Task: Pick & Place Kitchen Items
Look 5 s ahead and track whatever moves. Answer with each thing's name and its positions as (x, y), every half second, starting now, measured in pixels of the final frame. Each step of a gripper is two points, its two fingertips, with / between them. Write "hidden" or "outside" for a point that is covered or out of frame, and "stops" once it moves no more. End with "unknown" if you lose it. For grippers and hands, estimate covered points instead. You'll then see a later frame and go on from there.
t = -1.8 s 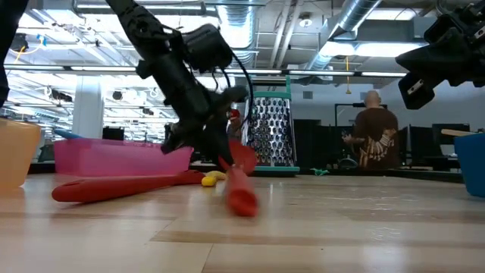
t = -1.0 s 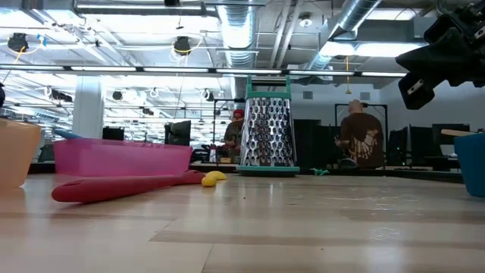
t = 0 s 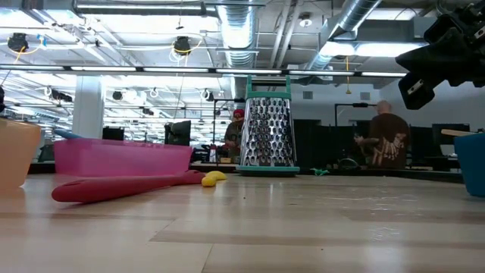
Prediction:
red slotted spoon with metal shaft: hidden hidden hidden hidden hidden (180, 14) hidden hidden hidden (153, 17) hidden

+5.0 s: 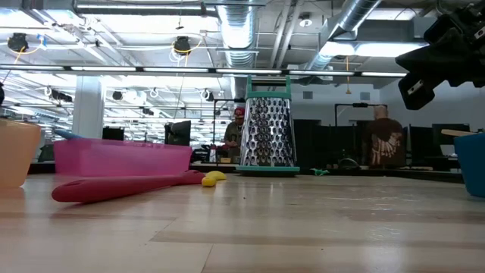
red slotted spoon with metal shaft: hidden hidden hidden (99, 88) (90, 106) (99, 117) (99, 120) (96, 128) (92, 135) (90, 139) (90, 139)
robot's left gripper: outside (181, 3)/(181, 3) (145, 64)/(145, 64) (134, 92)/(134, 92) (132, 111)/(132, 111) (140, 115)/(140, 115) (141, 116)/(141, 116) (139, 123)/(139, 123) (140, 123)/(144, 123) (159, 100)/(165, 94) (156, 60)/(163, 51)

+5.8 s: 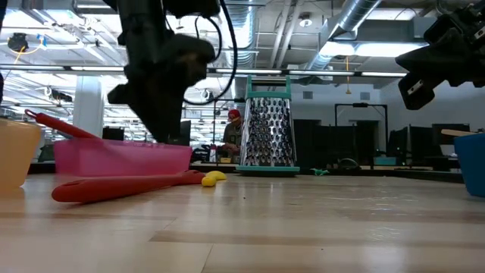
red silicone spatula: (129, 187) (129, 187) (129, 187) (127, 187) (140, 153) hidden hidden hidden hidden (177, 3) (191, 22)
robot's left gripper: (165, 139)/(175, 135) (164, 173)/(176, 172) (161, 183)/(182, 180) (147, 198)/(156, 198) (158, 169)/(160, 169) (206, 28)/(207, 27) outside outside outside outside outside

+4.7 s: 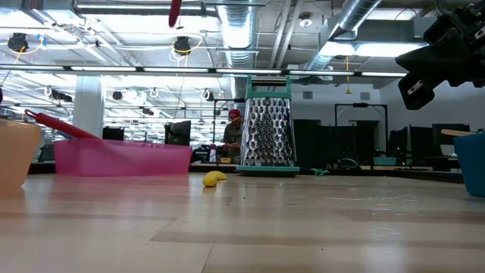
red silicone spatula: (177, 3) (201, 34) (188, 33) (183, 34) (178, 35) (173, 36) (144, 69) (116, 103) (111, 113) (109, 121) (114, 124)
robot's left gripper: outside (208, 17)/(209, 16) (196, 22)/(197, 22) (184, 18)/(185, 19) (194, 15)/(194, 15) (181, 28)/(182, 27) (144, 76)/(145, 75) (135, 107)/(136, 106) (128, 121)/(129, 121) (129, 124)/(130, 124) (133, 128)/(134, 128)

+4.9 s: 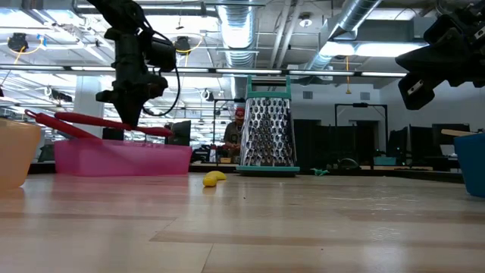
red silicone spatula: (114, 124) (112, 125) (109, 128) (110, 133) (114, 139) (117, 143) stops
robot's left gripper: (133, 128)/(134, 128) (133, 129)/(134, 128) (125, 135)/(126, 135) (129, 135)/(134, 134) (162, 86)/(171, 79) (204, 88)/(214, 80) (210, 137)/(221, 131) (210, 157)/(222, 153) (215, 157)/(229, 152) (206, 164)/(220, 160) (206, 166)/(220, 161)

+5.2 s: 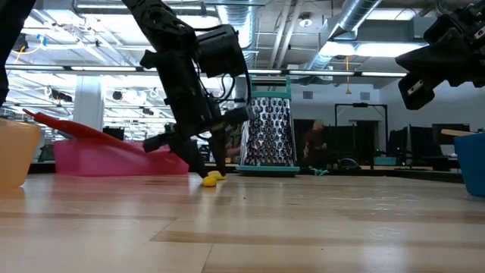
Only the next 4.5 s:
small yellow spatula: (213, 178) (213, 178) (188, 175) (170, 175) (166, 178) (166, 178) (165, 178) (164, 177) hidden hidden
robot's left gripper: (208, 178)/(222, 174) (206, 179)/(218, 176) (202, 177)/(203, 177) (187, 145)/(187, 145) (188, 135)/(193, 133) (167, 168)/(187, 165) (151, 184)/(163, 184) (158, 180)/(160, 180) (191, 109)/(192, 108) outside

